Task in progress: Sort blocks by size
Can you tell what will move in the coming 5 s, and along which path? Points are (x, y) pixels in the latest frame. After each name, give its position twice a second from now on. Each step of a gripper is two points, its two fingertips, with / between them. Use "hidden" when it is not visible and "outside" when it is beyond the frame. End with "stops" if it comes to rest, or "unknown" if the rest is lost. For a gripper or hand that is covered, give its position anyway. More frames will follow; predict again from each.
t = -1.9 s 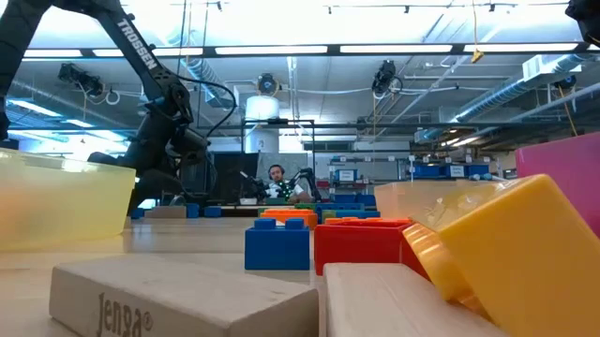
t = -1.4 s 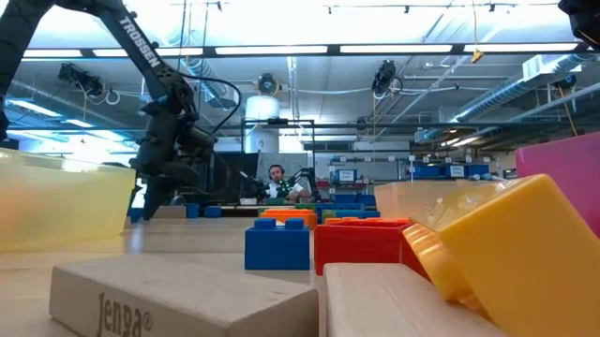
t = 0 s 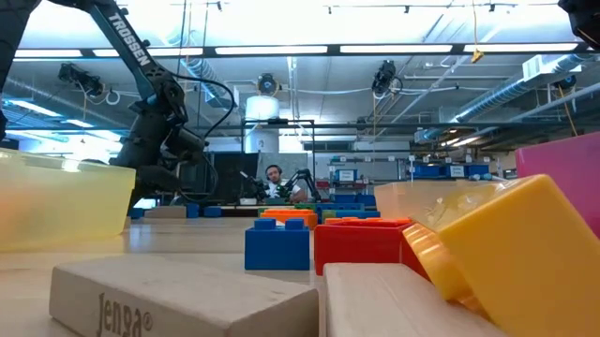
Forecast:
robot's left gripper: (100, 222)/(114, 225) (152, 190)/(164, 188) (239, 108)/(248, 89) (303, 48)/(306, 19) (308, 6)/outside (309, 7)/outside (318, 25)/outside (332, 24)/outside (330, 35)/outside (325, 52)/(324, 9) (323, 48)/(320, 5)
robot's right gripper: outside outside (466, 87)/(480, 101) (347, 12)/(362, 28) (307, 10)/(324, 20) (288, 9)/(302, 24) (292, 18)/(300, 27) (320, 16)/(329, 27) (475, 23)/(488, 45) outside outside

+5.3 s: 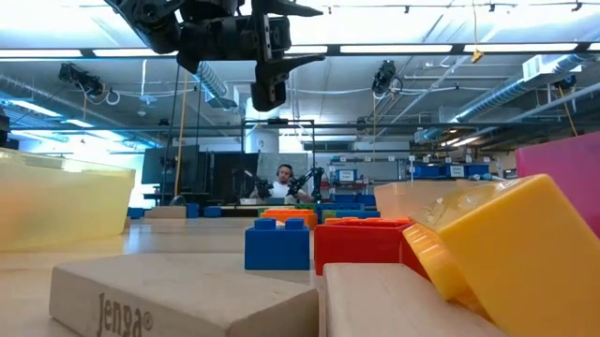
robot's left gripper: (322, 54)/(321, 12) (305, 53)/(301, 17) (280, 81)/(278, 52) (238, 101)/(243, 88) (213, 94)/(218, 83) (205, 83)/(211, 74) (209, 78)/(216, 67) (217, 65)/(224, 52) (239, 64)/(243, 44) (286, 52)/(286, 24) (295, 45)/(294, 17)
robot's right gripper: outside outside (465, 100)/(492, 112) (434, 141)/(468, 144) (446, 184)/(489, 183) (458, 215)/(499, 217) (454, 216)/(486, 218) (432, 208)/(444, 211) (336, 66)/(340, 77) (307, 32)/(312, 42) (299, 28)/(303, 38)

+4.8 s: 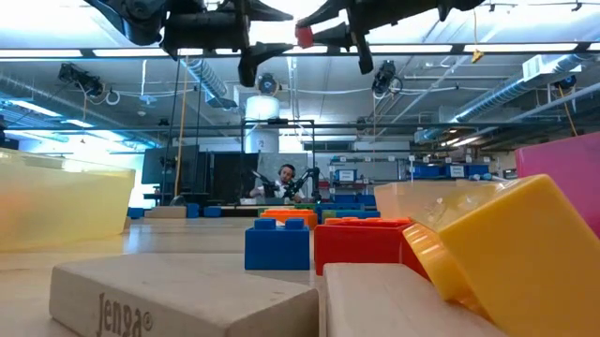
red toy brick: (304, 36) (301, 27) (300, 26) (300, 27) (300, 28) (298, 23) (264, 53) (164, 66) (75, 76) (30, 120) hidden
robot's left gripper: (294, 45)/(294, 18) (297, 38)/(296, 10) (299, 29)/(297, 3) (310, 34)/(308, 6) (312, 26)/(310, 6) (309, 21)/(306, 2) (272, 57)/(276, 42) (173, 75)/(183, 63) (101, 90)/(113, 74) (43, 144)/(59, 138) (14, 162)/(39, 157)
robot's right gripper: (300, 29)/(304, 39) (298, 23)/(301, 33) (297, 21)/(300, 31) (297, 25)/(301, 36) (297, 26)/(301, 36) (304, 19)/(311, 40) (362, 38)/(372, 58) (401, 62)/(411, 81) (415, 69)/(424, 89) (416, 68)/(423, 88) (409, 59)/(417, 81)

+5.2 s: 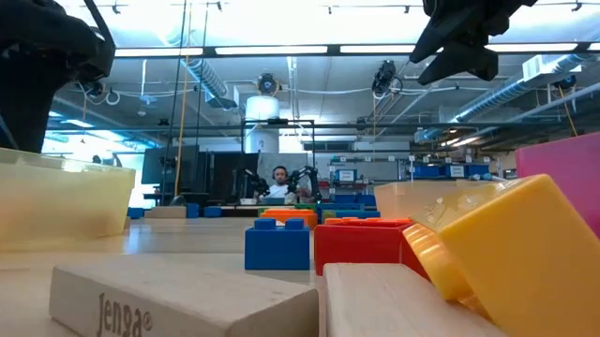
wooden Jenga block: hidden hidden hidden hidden hidden hidden hidden hidden (444, 150) (409, 175) hidden
robot's left gripper: (4, 163)/(27, 158) (31, 149)/(28, 140) (157, 97)/(149, 79) (164, 97)/(158, 83) (178, 94)/(175, 86) (196, 74)/(197, 60) stops
robot's right gripper: (412, 63)/(419, 84) (402, 68)/(414, 91) (371, 56)/(388, 86) (421, 124)/(451, 127) (527, 167)/(570, 162) (549, 212)/(583, 205) (564, 235)/(595, 231) (539, 214)/(551, 213) (423, 136)/(433, 138) (391, 183)/(401, 185) (384, 190)/(399, 194)

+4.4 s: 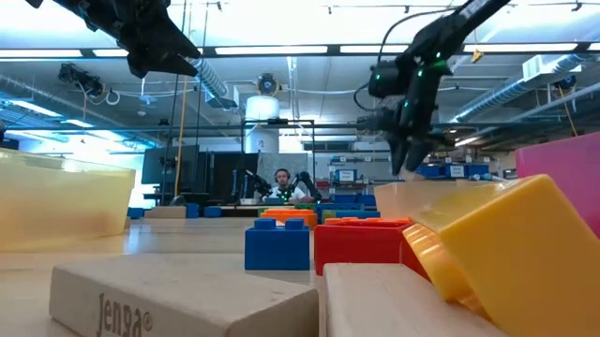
robot's left gripper: (197, 73)/(199, 57) (197, 73)/(199, 57) (205, 58)/(208, 39) (211, 52)/(215, 31) (235, 42)/(244, 16) (258, 95)/(272, 78) (283, 147)/(290, 137) (284, 193)/(281, 194) (276, 214)/(269, 216) (274, 218)/(269, 220) (277, 180)/(277, 179)
robot's right gripper: (396, 175)/(405, 177) (383, 191)/(399, 195) (400, 151)/(410, 155) (433, 120)/(442, 128) (454, 124)/(462, 133) (449, 116)/(454, 126) (444, 114)/(450, 124) (427, 107)/(434, 117) (425, 106)/(433, 117) stops

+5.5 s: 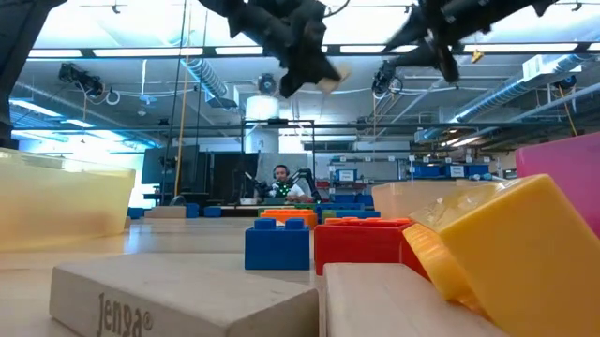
wooden Jenga block: (334, 79) (361, 33) (367, 26) (367, 30) (398, 89) (435, 157) hidden hidden hidden hidden hidden
robot's left gripper: (337, 81)/(339, 77) (366, 36)/(367, 30) (372, 25)/(373, 17) (370, 35)/(375, 16) (350, 65)/(357, 50) (319, 106)/(327, 98) (316, 91)/(323, 86) (316, 65)/(324, 58) (293, 53)/(298, 43) (292, 54)/(296, 47) (207, 48)/(203, 38)
robot's right gripper: (379, 57)/(385, 68) (366, 14)/(372, 39) (359, 16)/(360, 26) (361, 22)/(362, 28) (391, 84)/(395, 88) (425, 171)/(431, 173) (430, 196)/(445, 199) (433, 141)/(450, 148) (451, 108)/(465, 120) (433, 34)/(437, 52) outside

